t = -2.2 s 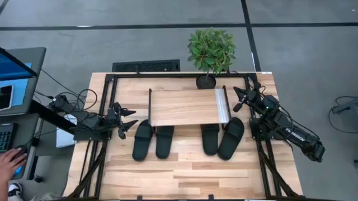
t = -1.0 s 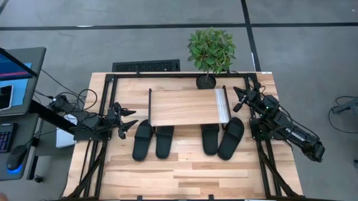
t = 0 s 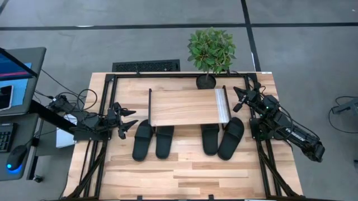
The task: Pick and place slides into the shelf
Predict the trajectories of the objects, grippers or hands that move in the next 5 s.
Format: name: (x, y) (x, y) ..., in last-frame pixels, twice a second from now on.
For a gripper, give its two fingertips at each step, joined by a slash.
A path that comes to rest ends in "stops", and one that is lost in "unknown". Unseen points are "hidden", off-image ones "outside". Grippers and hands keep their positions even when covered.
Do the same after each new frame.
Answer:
robot's left gripper: (137, 113)/(138, 121) (137, 113)/(138, 121) (137, 113)/(138, 121) (137, 113)/(138, 121) (136, 110)/(138, 118) (135, 109)/(138, 117) (131, 112)/(131, 121) (139, 130)/(138, 138) (140, 136)/(140, 143) (141, 136)/(141, 142) (138, 132)/(138, 138)

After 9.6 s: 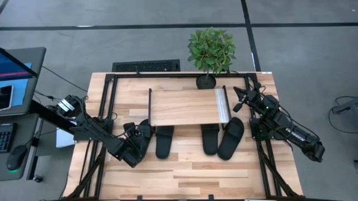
black slide sandal: (143, 140) (143, 140) (142, 139) (139, 138) (135, 136) (132, 135) (132, 136) (135, 136) (132, 129) (128, 120) (127, 106)
robot's left gripper: (141, 132)/(142, 137) (141, 135)/(141, 135) (141, 135)/(141, 135) (137, 133)/(137, 133) (132, 132)/(132, 132) (128, 129)/(128, 129) (130, 128)/(130, 128) (133, 128)/(133, 128) (133, 122)/(133, 122) (125, 112)/(125, 112) (124, 99)/(124, 99)

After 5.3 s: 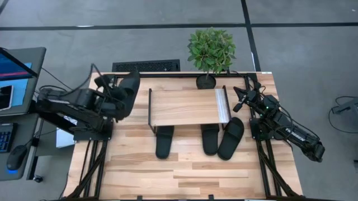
black slide sandal: (126, 94) (136, 93) (146, 92) (156, 92) (164, 93) (160, 99) (159, 100) (159, 101) (162, 102) stops
robot's left gripper: (122, 87)/(122, 87) (127, 83)/(127, 83) (141, 85)/(141, 85) (156, 87)/(156, 87) (159, 85)/(159, 85) (155, 90)/(155, 90) (155, 93)/(155, 93) (154, 93)/(154, 93) (158, 94)/(158, 94) stops

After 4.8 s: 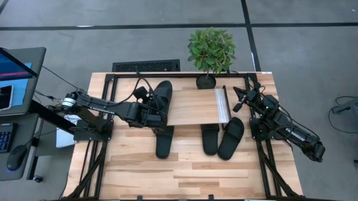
robot's left gripper: (157, 96)/(157, 96) (156, 96)/(156, 96) (156, 96)/(156, 96) (156, 97)/(156, 97) (156, 98)/(156, 98) (155, 98)/(157, 100) (155, 98)/(157, 101) (154, 98)/(156, 102) (150, 96)/(152, 100) (145, 84)/(147, 88) (120, 59)/(123, 63)

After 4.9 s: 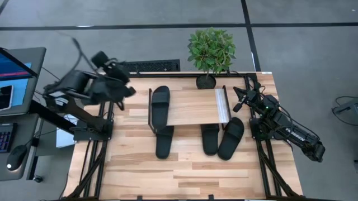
robot's left gripper: (126, 62)/(130, 66) (102, 59)/(107, 62) (124, 82)/(127, 85) (132, 114)/(134, 117) (135, 139)/(136, 142) (142, 149)/(142, 153) (147, 151)/(148, 155) (154, 157)/(155, 161) (158, 165)/(158, 170) (160, 167)/(160, 172) (161, 166)/(161, 172)

